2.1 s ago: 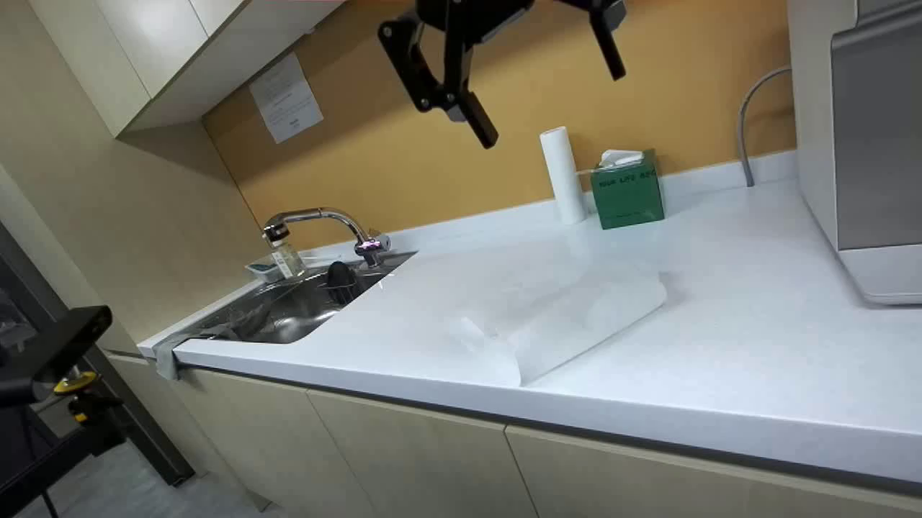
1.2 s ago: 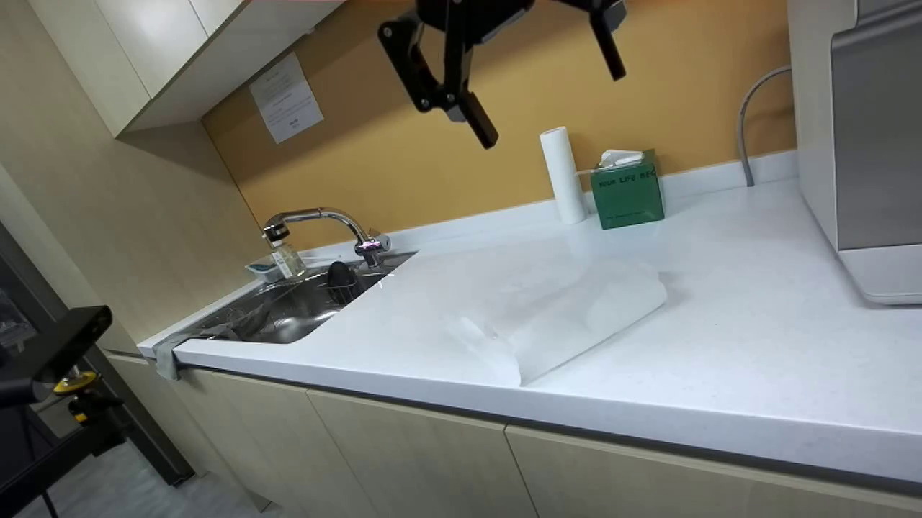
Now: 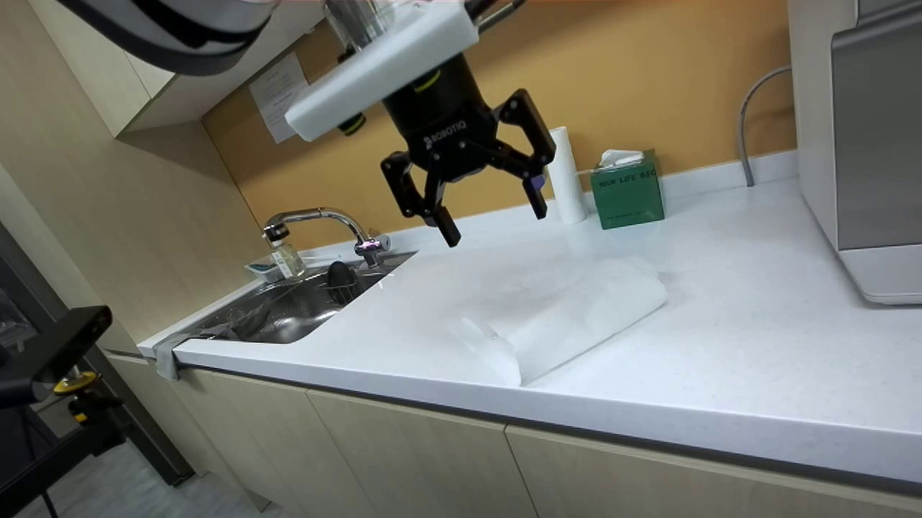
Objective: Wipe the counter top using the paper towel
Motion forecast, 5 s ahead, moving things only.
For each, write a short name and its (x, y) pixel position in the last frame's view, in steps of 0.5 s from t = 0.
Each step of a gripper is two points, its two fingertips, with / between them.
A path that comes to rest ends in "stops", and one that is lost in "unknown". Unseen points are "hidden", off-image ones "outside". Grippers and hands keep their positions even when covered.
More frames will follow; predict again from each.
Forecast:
white paper towel sheet: (559, 314) (559, 314) (559, 314) (559, 314) (559, 314) (572, 311) (609, 302) (670, 304) (644, 310) (546, 315) (554, 321)
gripper: (539, 214)/(460, 240) (539, 224)/(462, 247) (532, 275)/(474, 281) (552, 300)/(507, 293) (576, 315)/(536, 300) (590, 316)/(568, 305) (622, 307)/(621, 306) (714, 316)/(713, 316) (664, 333)/(664, 332) (525, 345)/(525, 345) (542, 353)/(541, 352)

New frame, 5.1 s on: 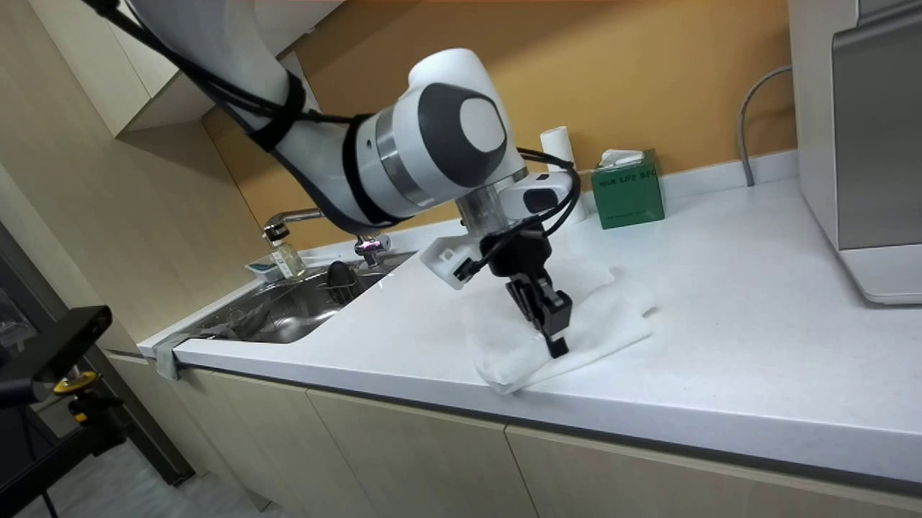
white paper towel sheet: (555, 322) (695, 337) (654, 314) (595, 283) (595, 262) (650, 252) (668, 263) (591, 305) (490, 334) (433, 341) (468, 326)
gripper: (557, 353)/(557, 353) (689, 375)/(688, 375) (671, 358)/(671, 358) (582, 308)/(582, 308) (579, 278)/(579, 278) (640, 266)/(640, 266) (685, 286)/(685, 285) (594, 337)/(593, 337) (496, 359)/(496, 358) (434, 367)/(433, 366) (474, 350)/(474, 350)

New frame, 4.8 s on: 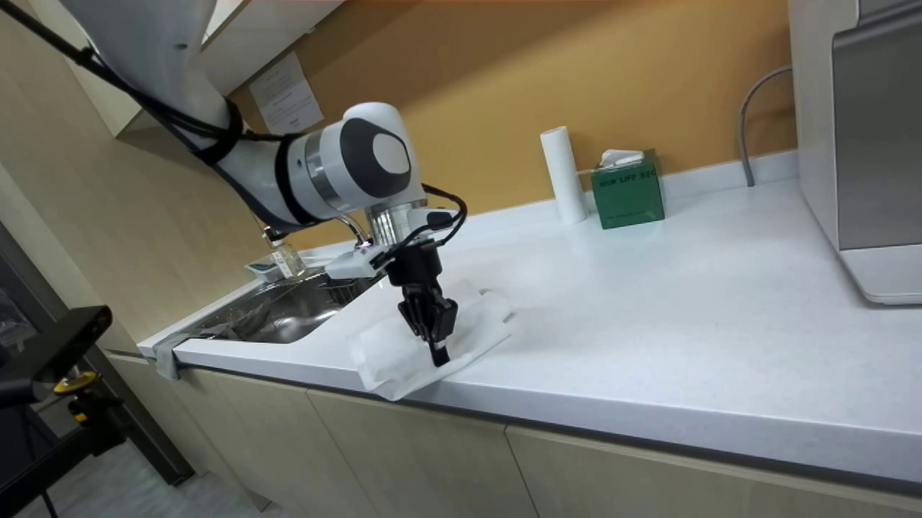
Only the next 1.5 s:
white paper towel sheet: (428, 340) (528, 306) (566, 296) (600, 288)
gripper: (442, 363)/(442, 362) (534, 328)/(533, 328) (604, 313)/(604, 312) (609, 300)/(597, 295)

